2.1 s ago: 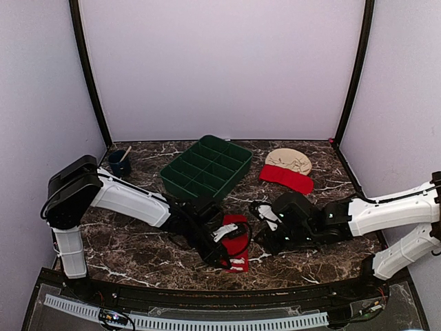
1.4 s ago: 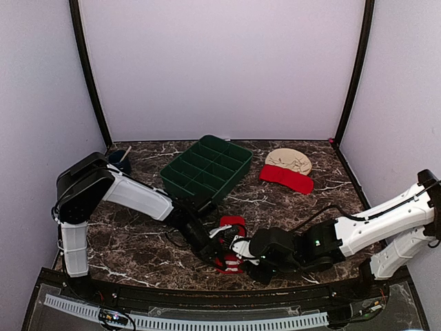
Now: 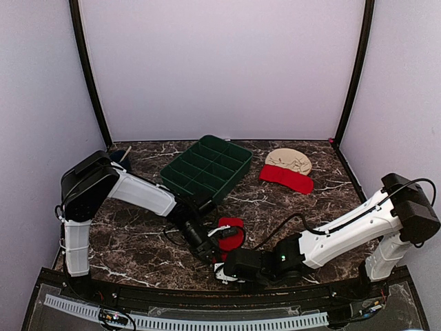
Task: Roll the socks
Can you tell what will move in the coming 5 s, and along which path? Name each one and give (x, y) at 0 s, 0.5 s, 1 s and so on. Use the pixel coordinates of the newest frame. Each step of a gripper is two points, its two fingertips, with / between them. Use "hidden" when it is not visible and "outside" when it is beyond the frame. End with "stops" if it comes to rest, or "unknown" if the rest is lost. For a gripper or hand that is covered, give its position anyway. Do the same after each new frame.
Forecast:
red sock with white pattern: (228, 245) (227, 245) (224, 246) (223, 247) (223, 247) (223, 248) (220, 247) (218, 248) (216, 247) (213, 247) (212, 248)
robot's left gripper: (221, 269)/(221, 269) (220, 271)/(220, 271) (219, 272)/(220, 272) (219, 272)/(219, 272) (219, 272)/(220, 272) (219, 272)/(220, 272) (217, 273)/(220, 273) (216, 265)/(220, 266) (210, 257)/(215, 258) (204, 247)/(210, 250) (191, 242)/(198, 244)
robot's right gripper: (236, 276)/(237, 266) (236, 278)/(236, 268) (235, 275)/(235, 265) (235, 276)/(235, 264) (234, 278)/(233, 268) (233, 276)/(232, 271) (232, 272)/(232, 271) (232, 272)/(232, 271) (229, 271)/(229, 270) (224, 272)/(224, 271) (220, 274)/(220, 273)

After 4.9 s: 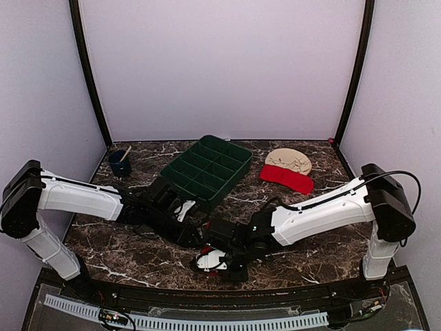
robot's left gripper: (196, 243)/(203, 245) (184, 244)/(191, 245) (180, 244)/(188, 246) (172, 250)/(180, 253) (172, 256)/(179, 260) (182, 262)/(188, 269) (191, 264)/(196, 274) (193, 262)/(199, 274) (194, 261)/(198, 276) (196, 262)/(200, 277) (200, 266)/(203, 276)
robot's right gripper: (221, 275)/(221, 274) (217, 274)/(217, 273) (212, 271)/(212, 271) (210, 270)/(210, 270) (209, 273)/(209, 272) (206, 272)/(206, 271) (206, 273)/(206, 273) stops

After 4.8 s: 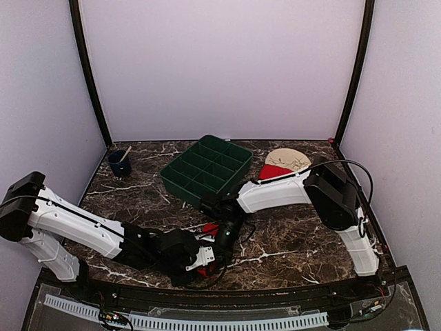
red sock with white pattern: (209, 250) (209, 250) (208, 250) (208, 250) (208, 251) (207, 251) (206, 250) (202, 249) (200, 251) (201, 254) (201, 256)
robot's left gripper: (198, 264)/(202, 276) (201, 268)/(203, 275) (202, 270)/(204, 278) (204, 273)/(205, 275) (207, 275)/(208, 277) (212, 273)/(213, 274) (209, 274)/(210, 275) (207, 268)/(207, 269) (204, 274)/(205, 274) (206, 279)/(206, 279) (206, 279)/(206, 279)
robot's right gripper: (208, 275)/(208, 275) (209, 274)/(209, 274) (211, 275)/(211, 274) (212, 274)/(212, 274) (213, 274)/(214, 272) (216, 266)/(218, 263) (223, 260)/(226, 255) (232, 258)/(236, 252) (238, 252)/(243, 244) (231, 266)/(234, 255) (222, 283)/(223, 272)

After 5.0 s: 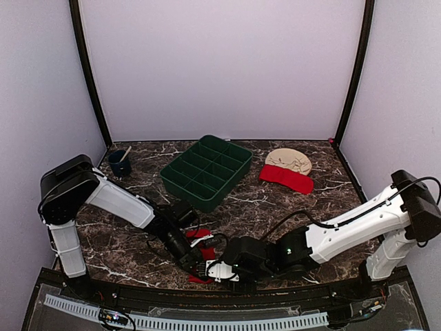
robot's left gripper: (206, 279)/(206, 279) (206, 280)/(207, 280) (206, 280)/(206, 280) (206, 280)/(206, 280) (204, 279)/(205, 279) (198, 263)/(202, 264) (189, 254)/(195, 257) (183, 245)/(190, 248) (181, 244)/(188, 249) (177, 248)/(184, 253) (185, 260)/(191, 269)
robot's right gripper: (221, 284)/(222, 273) (211, 284)/(211, 274) (214, 285)/(213, 275) (214, 281)/(213, 274) (212, 278)/(212, 277) (210, 275)/(210, 274) (211, 275)/(211, 274) (215, 275)/(215, 274) stops

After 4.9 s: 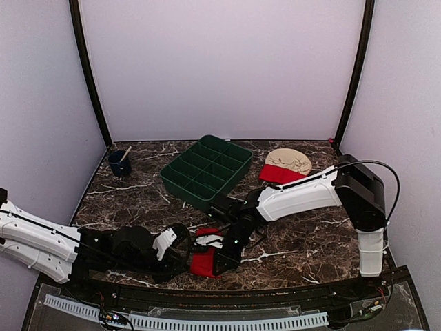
robot's left gripper: (183, 259)/(189, 267) (197, 267)/(202, 279) (198, 266)/(202, 278) (199, 268)/(203, 281) (200, 271)/(202, 282) (197, 268)/(200, 278) (199, 273)/(201, 278) (202, 276)/(203, 280) (202, 277)/(204, 280) (202, 277)/(203, 280) (205, 280)/(205, 282)
robot's right gripper: (215, 274)/(215, 273) (215, 275)/(215, 274) (216, 275)/(216, 274) (214, 275)/(214, 274) (215, 274)/(215, 274) (215, 274)/(215, 274) (215, 275)/(215, 274) (216, 274)/(218, 271) (219, 265)/(222, 261) (225, 255)/(229, 250) (234, 245)/(238, 239)

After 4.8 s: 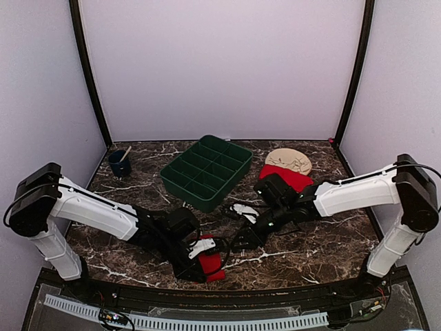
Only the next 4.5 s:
red sock with white pattern: (208, 258) (207, 260) (206, 263) (205, 264) (205, 264) (205, 264) (204, 264) (203, 264) (201, 261) (200, 260)
robot's left gripper: (203, 279)/(204, 281) (202, 281)/(203, 283) (202, 280)/(203, 281) (201, 283)/(201, 283) (202, 281)/(202, 281) (201, 282)/(202, 282) (201, 283)/(202, 283) (200, 282)/(202, 282) (197, 262)/(200, 263) (188, 244)/(194, 248)
robot's right gripper: (231, 247)/(235, 241) (232, 257)/(236, 248) (229, 271)/(233, 259) (221, 278)/(223, 265) (218, 285)/(219, 273) (217, 285)/(216, 274) (217, 283)/(217, 275) (215, 279)/(215, 277) stops

